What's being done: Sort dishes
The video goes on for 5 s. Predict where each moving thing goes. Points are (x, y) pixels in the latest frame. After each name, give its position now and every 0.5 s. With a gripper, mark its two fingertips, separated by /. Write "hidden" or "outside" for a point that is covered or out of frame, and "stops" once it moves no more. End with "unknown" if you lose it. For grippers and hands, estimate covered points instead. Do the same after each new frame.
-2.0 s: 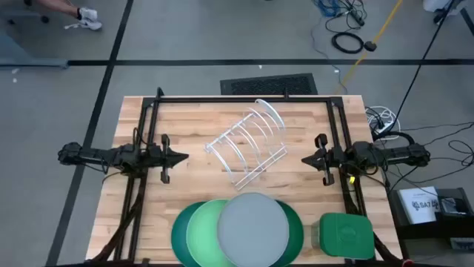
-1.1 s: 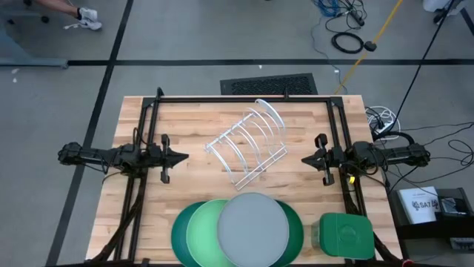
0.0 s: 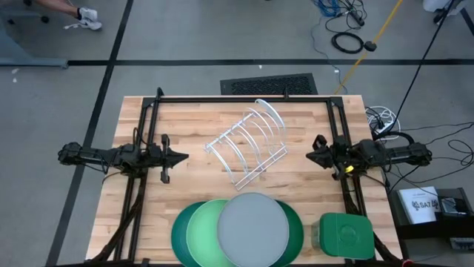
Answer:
gray plate: (253, 230) (253, 230) (253, 230) (253, 230) (253, 230) (253, 230) (253, 230) (252, 230) (250, 230) (249, 230) (245, 223)
robot's right gripper: (308, 155)/(307, 155) (308, 140)/(307, 140) (278, 150)/(278, 149) (261, 169)/(261, 164) (259, 193)/(260, 185) (258, 196)/(260, 188) (255, 196)/(258, 189) (255, 199)/(257, 193) (255, 195)/(256, 194) (256, 195)/(256, 194) (253, 190)/(253, 190)

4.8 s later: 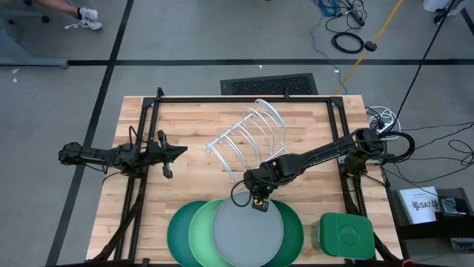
gray plate: (248, 229) (241, 214) (234, 193) (235, 170) (241, 143) (245, 122) (247, 113) (265, 113) (281, 98) (282, 94) (283, 90)
light green plate: (222, 234) (221, 235) (214, 235) (202, 234) (197, 234) stops
robot's left gripper: (187, 148)/(187, 148) (187, 148)/(187, 148) (187, 148)/(187, 148) (187, 148)/(187, 148) (187, 148)/(187, 148) (187, 147)/(187, 147) (185, 145)/(185, 145) (182, 145)/(182, 145) (181, 142)/(181, 142) stops
robot's right gripper: (254, 194)/(254, 194) (252, 183)/(252, 183) (252, 159)/(252, 159) (262, 145)/(262, 145) (285, 123)/(285, 123) (285, 116)/(285, 116) (282, 107)/(282, 107) (307, 101)/(307, 101) (321, 94)/(321, 94) (317, 88)/(317, 88) (320, 87)/(320, 87)

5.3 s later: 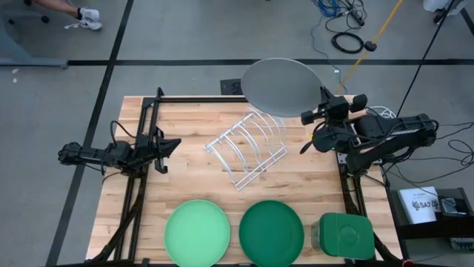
gray plate: (283, 88) (277, 90) (271, 91) (270, 93) (269, 98) (267, 109) (266, 116) (264, 124) stops
robot's left gripper: (181, 141)/(181, 141) (181, 141)/(181, 141) (180, 141)/(180, 141) (179, 139)/(179, 139) (188, 149)/(188, 149) stops
robot's right gripper: (320, 89)/(320, 89) (315, 90)/(315, 90) (305, 95)/(305, 95) (302, 98)/(302, 98) (301, 100)/(301, 100) (294, 108)/(294, 108) (285, 117)/(285, 117) (285, 123)/(285, 123) (284, 126)/(286, 124) (285, 133)/(291, 127) (289, 139)/(297, 129)

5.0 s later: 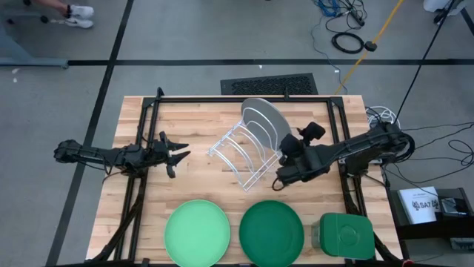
dark green plate: (271, 234) (271, 234) (271, 234) (271, 233) (270, 231) (264, 213) (257, 190) (243, 154) (230, 119) (236, 109) (236, 108)
robot's right gripper: (289, 139)/(297, 129) (277, 167)/(284, 155) (267, 206)/(269, 197) (266, 202)/(266, 194) (261, 201)/(260, 195) (260, 198)/(260, 197) (262, 161)/(262, 161) (269, 118)/(269, 118) (257, 108)/(257, 108) (264, 98)/(264, 98) (264, 100)/(264, 100)

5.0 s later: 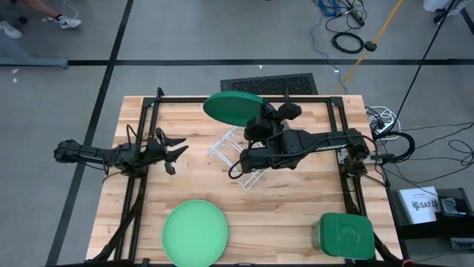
dark green plate: (236, 108) (235, 111) (233, 113) (232, 116) (232, 119) (231, 123) (236, 125) (247, 126) (258, 127) (259, 123) (254, 117)
robot's left gripper: (186, 140)/(188, 147) (194, 149)/(195, 156) (204, 146)/(205, 153) (213, 146)/(214, 153) (214, 155)/(215, 161) (215, 166)/(215, 167) (214, 167)/(214, 167) (214, 167)/(214, 167) (215, 166)/(215, 166) (215, 165)/(215, 165) (217, 170)/(218, 170)
robot's right gripper: (264, 100)/(264, 100) (262, 105)/(262, 105) (259, 106)/(259, 106) (259, 106)/(259, 106) (259, 106)/(259, 106) (259, 108)/(259, 108) (257, 119)/(257, 119) (269, 118)/(269, 118) (302, 112)/(302, 112) (290, 111)/(290, 110) (286, 109)/(286, 109)

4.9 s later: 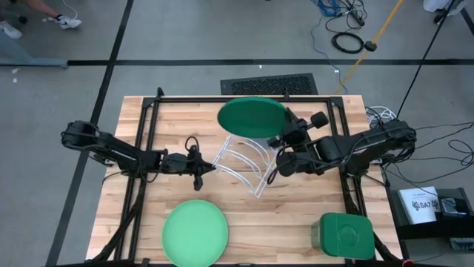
dark green plate: (254, 117) (255, 119) (254, 127) (254, 138) (256, 139) (259, 138) stops
light green plate: (195, 234) (195, 234) (195, 234) (195, 234) (195, 234) (195, 234) (195, 234) (195, 234) (193, 232) (195, 227) (204, 211)
robot's left gripper: (216, 169)/(216, 169) (227, 179)/(227, 180) (236, 182)/(236, 183) (237, 181)/(237, 182) (237, 176)/(237, 183) (225, 169)/(226, 177) (194, 180)/(195, 188) (188, 197)/(188, 204) (188, 199)/(188, 205) (195, 192)/(195, 193) (202, 178)/(202, 179)
robot's right gripper: (286, 109)/(286, 109) (284, 110)/(285, 110) (279, 118)/(279, 118) (272, 129)/(272, 129) (274, 135)/(276, 129) (276, 140)/(278, 134) (268, 149)/(272, 141) (260, 167)/(264, 158) stops

